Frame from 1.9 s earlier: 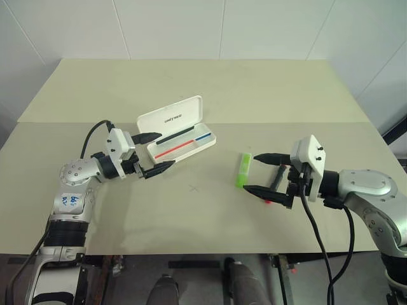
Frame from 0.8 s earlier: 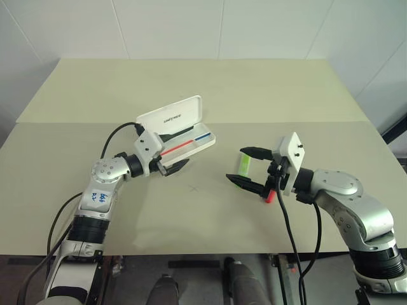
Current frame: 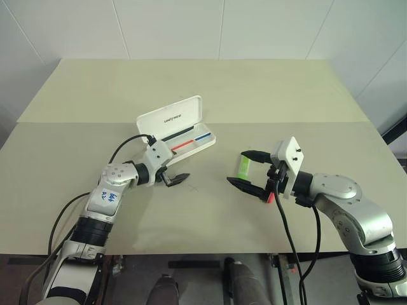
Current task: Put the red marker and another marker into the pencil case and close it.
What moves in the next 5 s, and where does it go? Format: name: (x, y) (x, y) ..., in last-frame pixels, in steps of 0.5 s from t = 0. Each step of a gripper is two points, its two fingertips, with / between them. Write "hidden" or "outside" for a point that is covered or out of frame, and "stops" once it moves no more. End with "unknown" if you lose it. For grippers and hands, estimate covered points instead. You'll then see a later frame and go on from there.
white pencil case: (177, 130) (177, 130) (171, 125) (175, 115) (185, 132) (187, 146) (189, 161) (192, 172) stops
left gripper: (176, 152)/(190, 174) (177, 152)/(189, 169) (177, 151)/(181, 154) (181, 142)/(186, 146) (184, 160)/(188, 165) (182, 173)/(184, 178) (179, 186)/(181, 192) (180, 196)/(181, 204) (181, 189)/(180, 209) (182, 184)/(180, 213) (192, 183)/(190, 214)
right gripper: (241, 153)/(226, 179) (243, 153)/(228, 177) (246, 151)/(231, 175) (251, 152)/(235, 176) (258, 161)/(243, 187) (259, 170)/(246, 198) (260, 178)/(249, 209) (260, 182)/(251, 214) (258, 178)/(248, 209) (256, 172)/(245, 203) (257, 171)/(245, 202)

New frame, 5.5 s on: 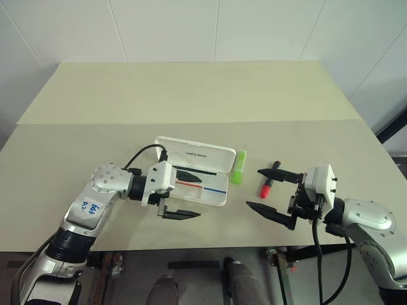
black marker with red cap: (272, 180) (272, 180) (272, 180) (272, 180) (272, 180) (270, 180) (284, 163) (289, 124) (245, 147) (233, 180) (210, 182)
left gripper: (202, 181)/(201, 215) (218, 168)/(220, 202) (231, 159)/(236, 196) (244, 151)/(252, 189) (245, 151)/(253, 188) (243, 152)/(252, 189) (240, 150)/(249, 186) (231, 142)/(240, 177) (213, 139)/(220, 174) (203, 144)/(209, 179) (203, 149)/(206, 185)
right gripper: (257, 171)/(246, 202) (265, 170)/(253, 192) (273, 169)/(260, 181) (280, 169)/(268, 169) (277, 171)/(263, 175) (273, 176)/(263, 180) (286, 161)/(279, 165) (292, 124)/(283, 128) (247, 144)/(240, 151) (235, 177)/(231, 186) (212, 178)/(209, 187)

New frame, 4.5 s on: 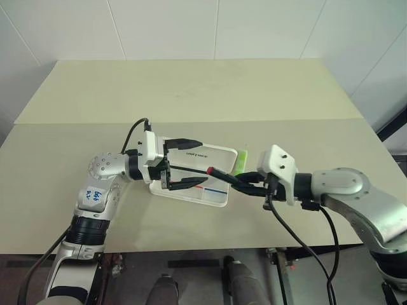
black marker with red cap: (233, 180) (210, 182) (196, 179) (191, 177) (192, 178) (193, 179) (193, 178) stops
left gripper: (203, 144)/(209, 179) (203, 149)/(206, 185) (203, 150)/(206, 185) (203, 149)/(207, 185) (204, 149)/(208, 184) (204, 149)/(209, 184) (210, 150)/(215, 185) (218, 151)/(223, 188) (227, 153)/(231, 190) (223, 153)/(227, 188) (222, 152)/(227, 186)
right gripper: (235, 177)/(231, 186) (212, 178)/(209, 187) (196, 174)/(194, 182) (190, 172)/(189, 183) (190, 173)/(189, 191) (190, 173)/(188, 200) (209, 173)/(203, 198) (236, 167)/(224, 187) (262, 161)/(245, 176) (251, 159)/(237, 170) (250, 157)/(237, 168)

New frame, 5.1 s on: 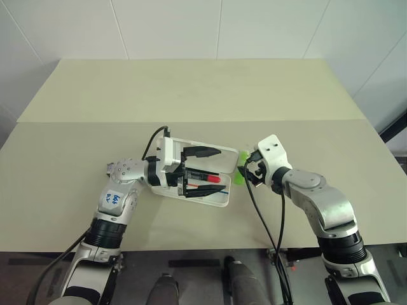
green highlighter: (240, 168) (240, 168) (240, 168) (240, 168) (241, 169) (253, 153) (272, 125) (271, 113) (250, 145) (230, 177) (201, 185)
left gripper: (221, 151)/(226, 186) (220, 151)/(225, 186) (221, 151)/(225, 186) (220, 150)/(226, 184) (221, 148)/(227, 183) (221, 149)/(227, 184) (222, 150)/(227, 186) (217, 152)/(220, 187) (191, 154)/(193, 189) (165, 157)/(165, 190) (151, 161)/(152, 194)
right gripper: (250, 157)/(237, 167) (249, 157)/(237, 167) (245, 159)/(233, 172) (246, 161)/(233, 172) (245, 166)/(235, 172) (256, 152)/(247, 156) (276, 128)/(266, 131) (275, 117)/(264, 121) (254, 145)/(246, 153) (234, 172)/(228, 185) (208, 181)/(203, 195)

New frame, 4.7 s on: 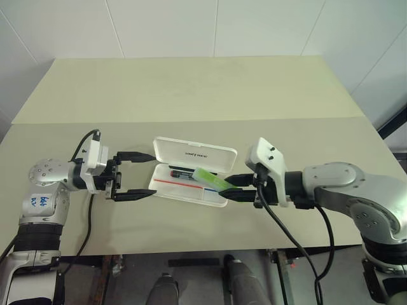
green highlighter: (218, 183) (190, 187) (174, 187) (174, 188) (174, 191) stops
left gripper: (156, 158)/(157, 191) (147, 163)/(148, 196) (141, 167)/(143, 199) (144, 165)/(147, 196) (147, 162)/(151, 194) (150, 160)/(154, 192) (155, 158)/(158, 190) (158, 158)/(161, 190) (162, 158)/(164, 190) (166, 157)/(168, 190) (179, 153)/(181, 191)
right gripper: (224, 180)/(218, 193) (198, 183)/(193, 196) (182, 182)/(178, 195) (178, 180)/(174, 196) (175, 179)/(171, 199) (174, 176)/(169, 205) (178, 174)/(172, 207) (181, 174)/(175, 206) (183, 174)/(177, 205) (190, 172)/(183, 202) (215, 160)/(205, 189)

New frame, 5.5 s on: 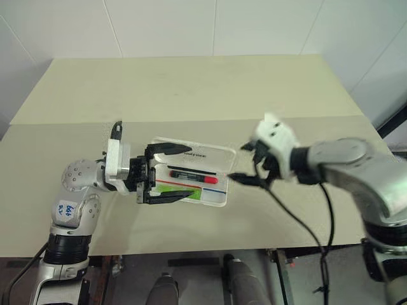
small grey eraser: hidden (99, 175) (99, 175) (99, 175) (99, 175) (99, 175) (101, 172) (104, 169) (106, 160) (116, 123) (141, 90)
left gripper: (192, 149)/(195, 192) (188, 107)/(202, 149) (136, 90)/(162, 123) (89, 127)/(114, 154) (82, 141)/(105, 162) (88, 148)/(106, 167) (96, 155)/(109, 169) (105, 161)/(113, 169) (113, 158)/(116, 163) (124, 121)/(127, 126) (151, 88)/(154, 94)
right gripper: (240, 148)/(227, 175) (269, 119)/(253, 148) (262, 102)/(245, 131) (234, 116)/(219, 144) (231, 123)/(216, 150) (236, 127)/(221, 153) (238, 128)/(223, 154) (240, 128)/(224, 154) (241, 128)/(225, 154) stops

